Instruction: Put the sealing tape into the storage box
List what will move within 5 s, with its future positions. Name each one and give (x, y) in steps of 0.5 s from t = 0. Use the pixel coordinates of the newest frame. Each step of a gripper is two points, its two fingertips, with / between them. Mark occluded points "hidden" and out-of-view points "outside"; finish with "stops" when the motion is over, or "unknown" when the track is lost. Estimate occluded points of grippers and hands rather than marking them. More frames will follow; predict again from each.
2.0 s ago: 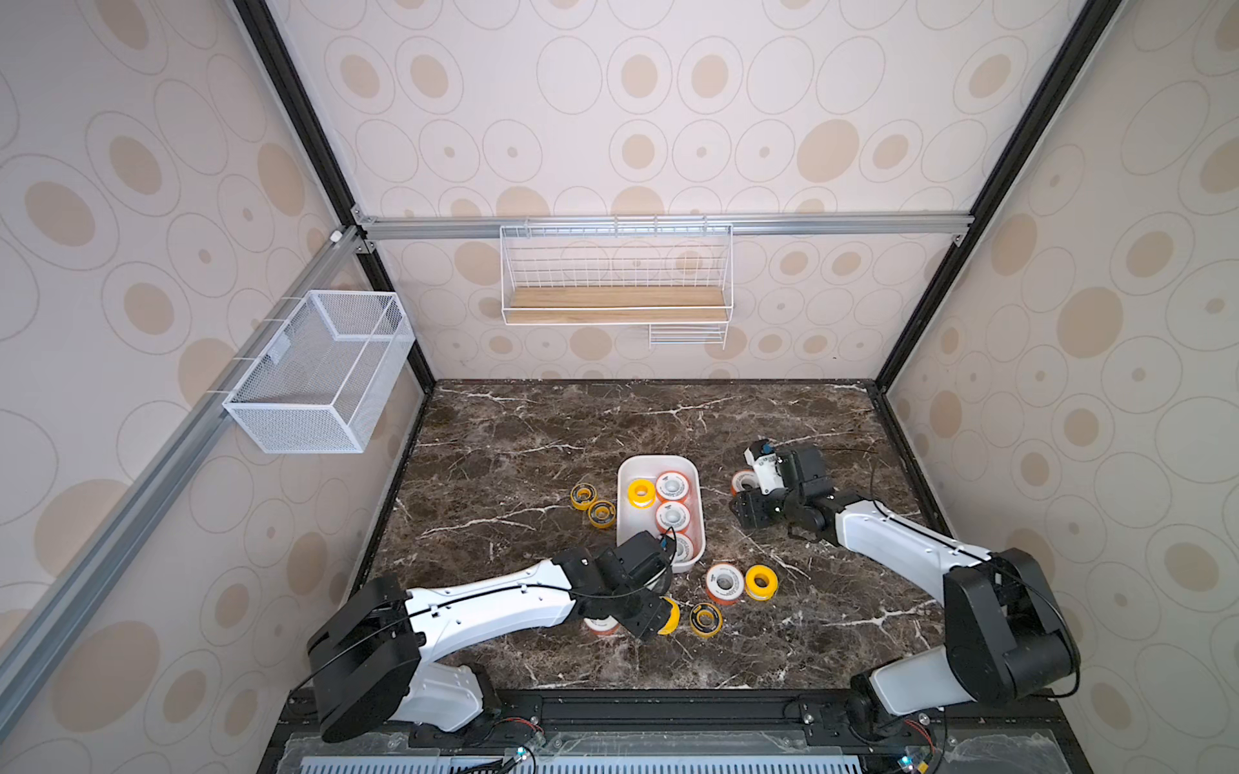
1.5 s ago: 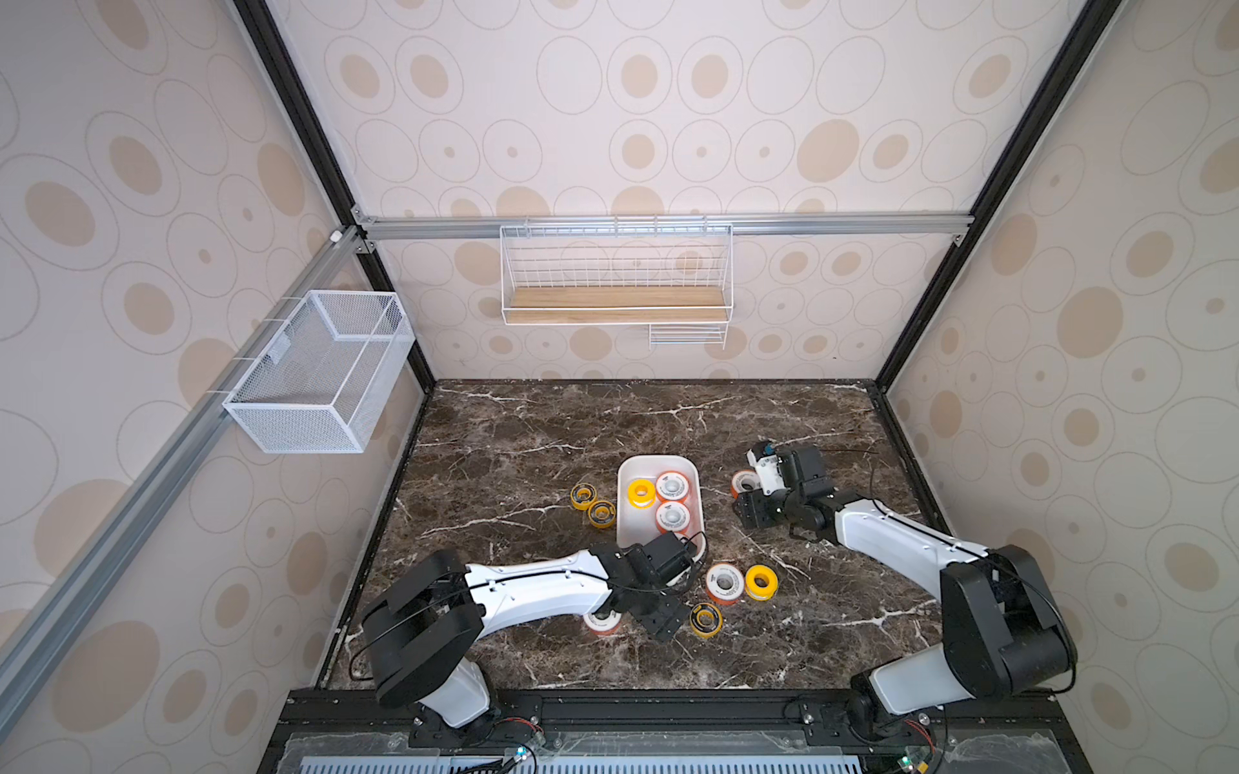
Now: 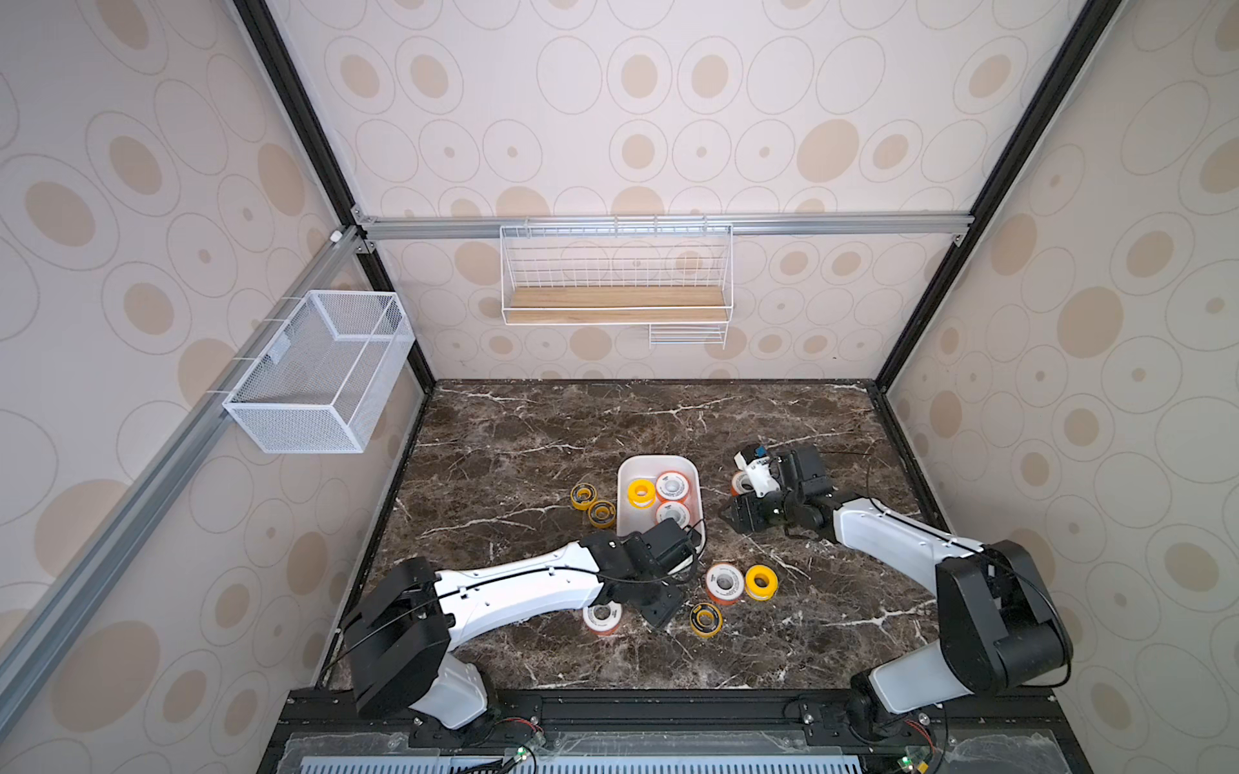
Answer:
robot's left gripper: (650, 585)/(674, 609) (637, 513)/(666, 529) (629, 500)/(657, 513) (631, 502)/(658, 516) (626, 505)/(653, 518) (628, 503)/(653, 515) (628, 500)/(655, 512) (628, 499)/(656, 512) (598, 480)/(636, 493) (538, 502)/(583, 505) (523, 503)/(571, 502)
robot's right gripper: (719, 513)/(746, 505) (702, 516)/(717, 512) (696, 512)/(708, 509) (694, 513)/(705, 510) (694, 513)/(704, 509) (693, 513)/(704, 509) (693, 513)/(704, 509) (692, 513)/(705, 509) (698, 512)/(715, 506) (729, 518)/(752, 510) (758, 560)/(792, 556)

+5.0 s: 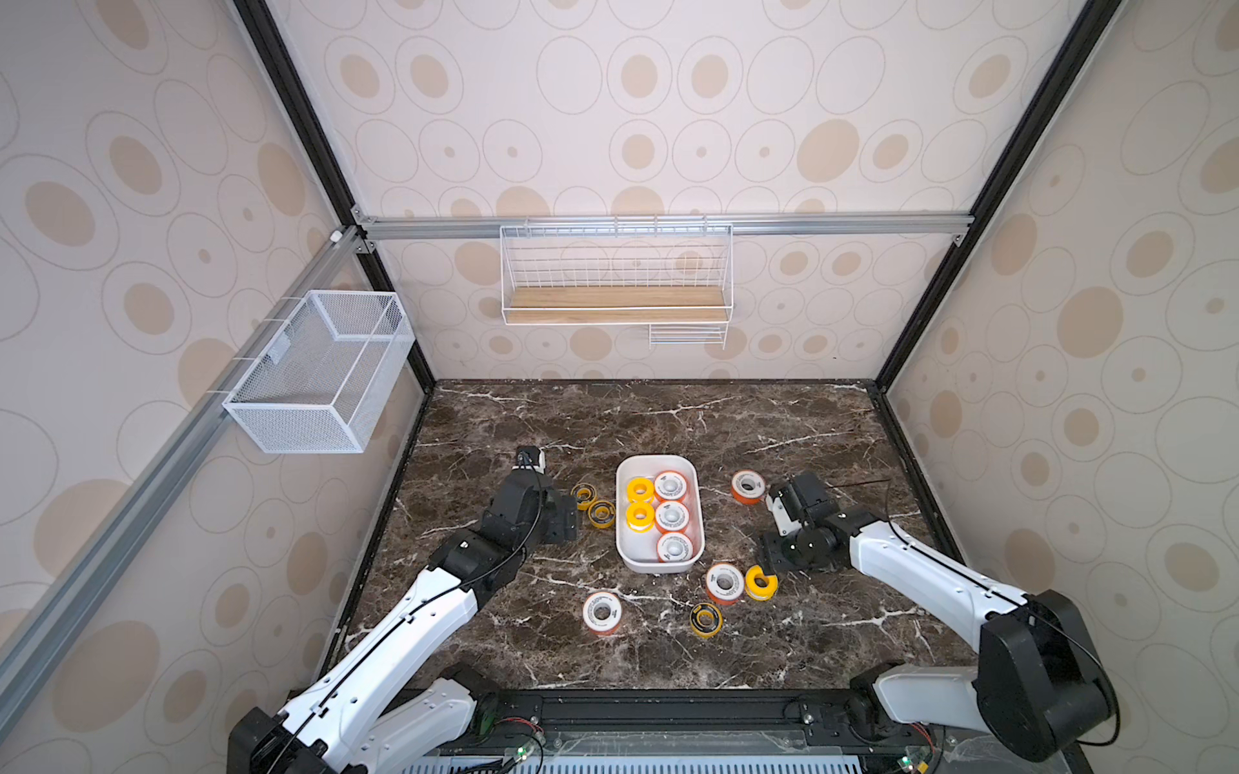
yellow tape roll: (761, 582) (761, 582) hidden hidden (765, 582) (767, 579) (760, 561) (733, 539) (687, 526) (656, 534) (647, 538)
robot's left gripper: (523, 503)/(571, 502) (521, 503)/(569, 501) (522, 503)/(571, 502) (523, 503)/(571, 502) (523, 504)/(571, 503) (530, 505)/(577, 504) (572, 519)/(608, 520) (609, 529)/(622, 529) (618, 534)/(625, 533) stops
robot's right gripper: (758, 560)/(792, 556) (753, 579)/(788, 572) (749, 595)/(786, 584) (750, 598)/(787, 587) (746, 585)/(780, 576) (751, 580)/(779, 572) (753, 566)/(780, 559) (721, 533)/(747, 525) (675, 529)/(697, 518) (646, 538)/(667, 526) (635, 541)/(656, 528)

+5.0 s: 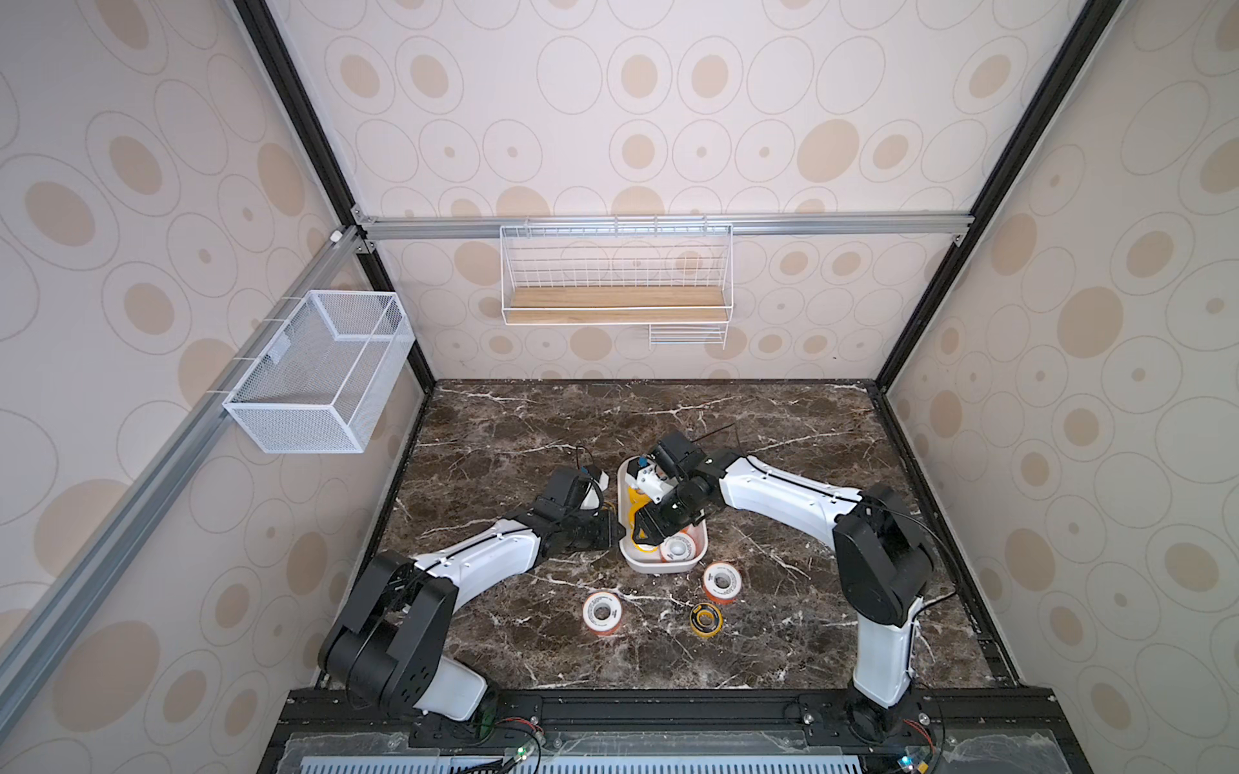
robot's left gripper: (618, 533)/(624, 532) (618, 533)/(624, 533) (618, 533)/(624, 533) (614, 536)/(625, 535) (591, 524)/(612, 523) (566, 521)/(590, 520) (555, 548)/(579, 547) (553, 598)/(578, 593) (573, 611)/(597, 608) stops
robot's right gripper: (635, 541)/(656, 528) (632, 543)/(652, 530) (631, 546)/(653, 532) (630, 546)/(655, 530) (652, 525)/(679, 506) (701, 510)/(731, 499) (711, 503)/(740, 493) (721, 511)/(751, 502) stops

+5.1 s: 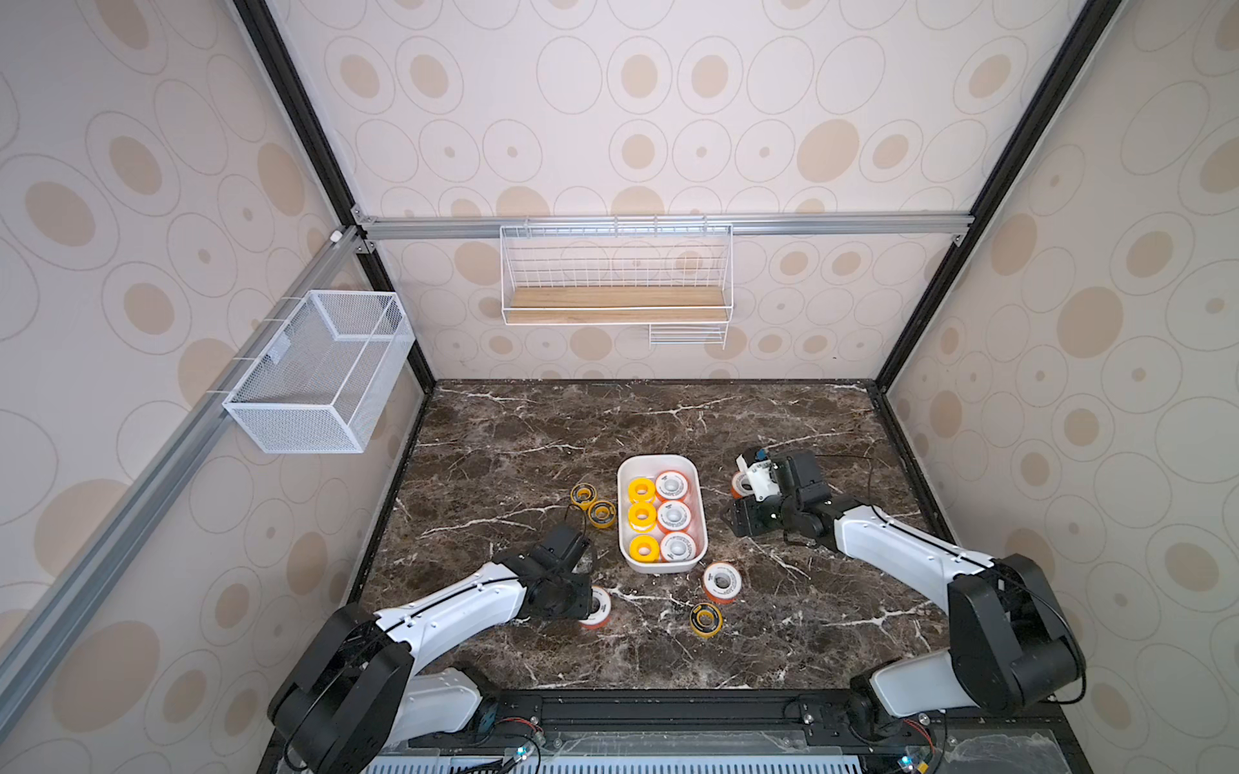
white and orange tape roll: (592, 608) (583, 596) (605, 542) (630, 494) (655, 476) (667, 474) stops
robot's left gripper: (571, 607)/(589, 607) (565, 595)/(578, 595) (570, 544)/(582, 544) (612, 491)/(624, 491) (645, 475)/(656, 476) (652, 475)/(663, 475) (652, 477)/(671, 477) (650, 457)/(673, 457) (579, 471)/(604, 472) (542, 505)/(575, 510) (521, 507)/(559, 513)
robot's right gripper: (722, 515)/(751, 507) (707, 523)/(731, 515) (697, 525)/(712, 520) (697, 527)/(705, 524) (695, 528)/(704, 526) (695, 528)/(703, 526) (695, 528)/(703, 526) (701, 521)/(714, 516) (719, 513)/(737, 507) (729, 504)/(749, 498) (733, 491)/(754, 483)

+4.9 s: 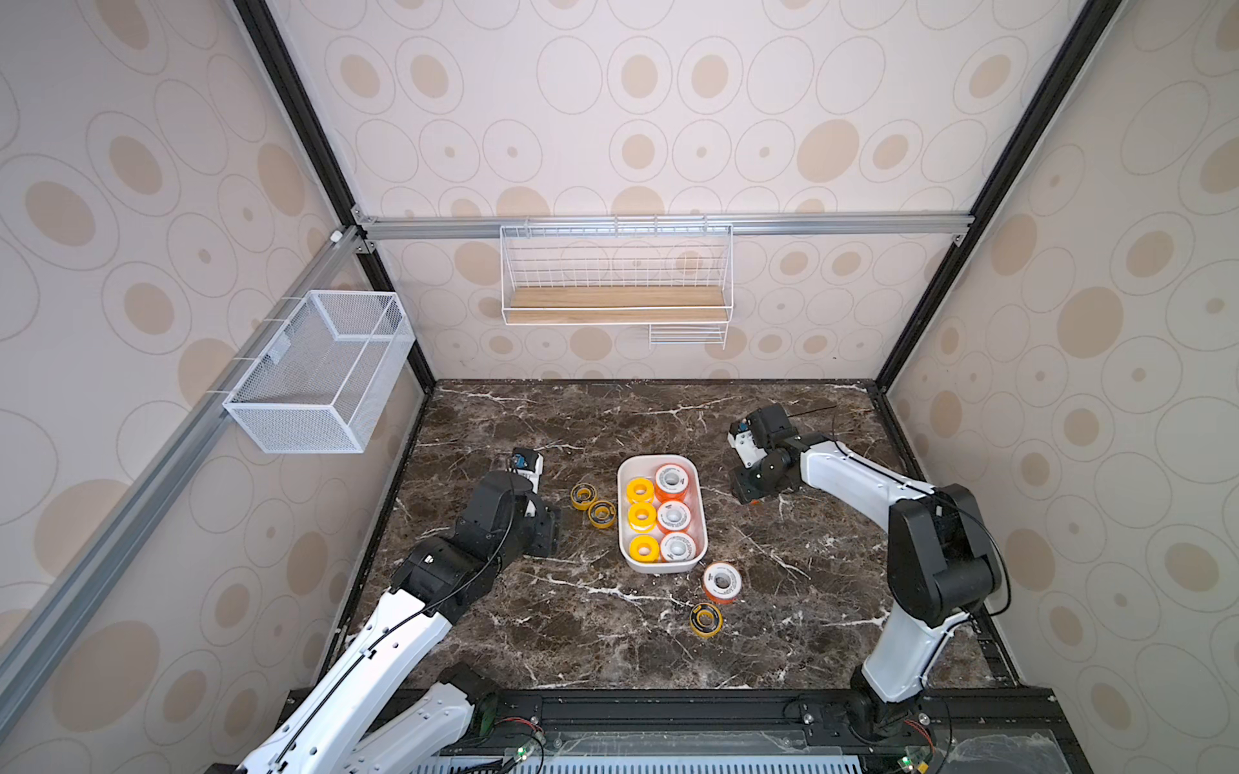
white and orange tape roll: hidden (747, 490) (747, 490) (745, 487) (730, 488) (697, 499) (681, 506) (677, 510) stops
robot's right gripper: (733, 492)/(755, 485) (731, 492)/(749, 484) (731, 495)/(745, 489) (733, 495)/(743, 491) (713, 480)/(722, 478) (677, 505)/(685, 500) (667, 515)/(676, 508) (664, 521)/(673, 513) (664, 521)/(672, 514) (660, 524)/(675, 510) (678, 500)/(696, 488)

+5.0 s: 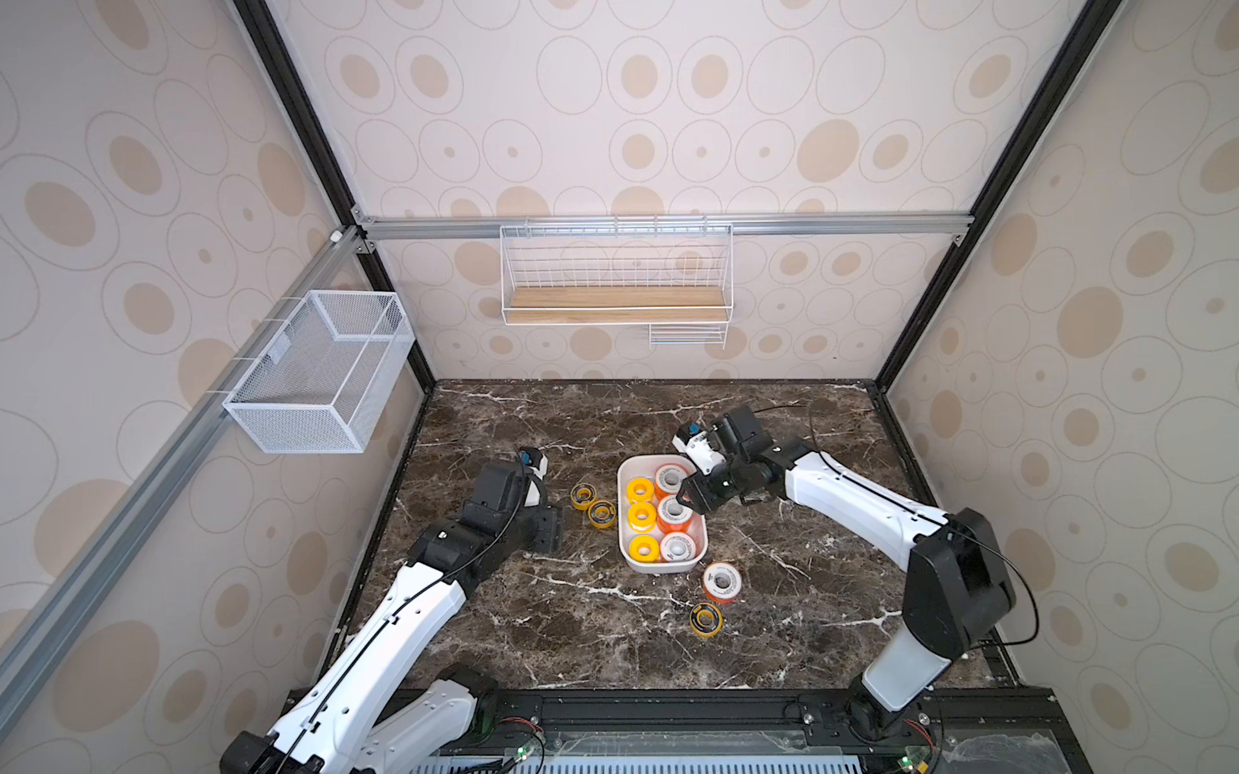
white and orange tape roll: (722, 582) (722, 582) (721, 583) (715, 585) (694, 591) (677, 593) (677, 592) (678, 592) (678, 592) (665, 596) (648, 598)
robot's left gripper: (528, 514)/(564, 518) (572, 529)/(600, 534) (604, 570)/(630, 577) (626, 577)/(651, 584) (640, 593)/(666, 603) (642, 593)/(670, 603) (647, 590)/(667, 595) (649, 586)/(670, 592) (648, 585)/(675, 591) (641, 585)/(662, 591) (616, 591)/(637, 597)
robot's right gripper: (678, 500)/(696, 488) (725, 516)/(745, 509) (737, 561)/(757, 556) (736, 577)/(753, 573) (715, 588)/(730, 582) (698, 598)/(712, 590) stops

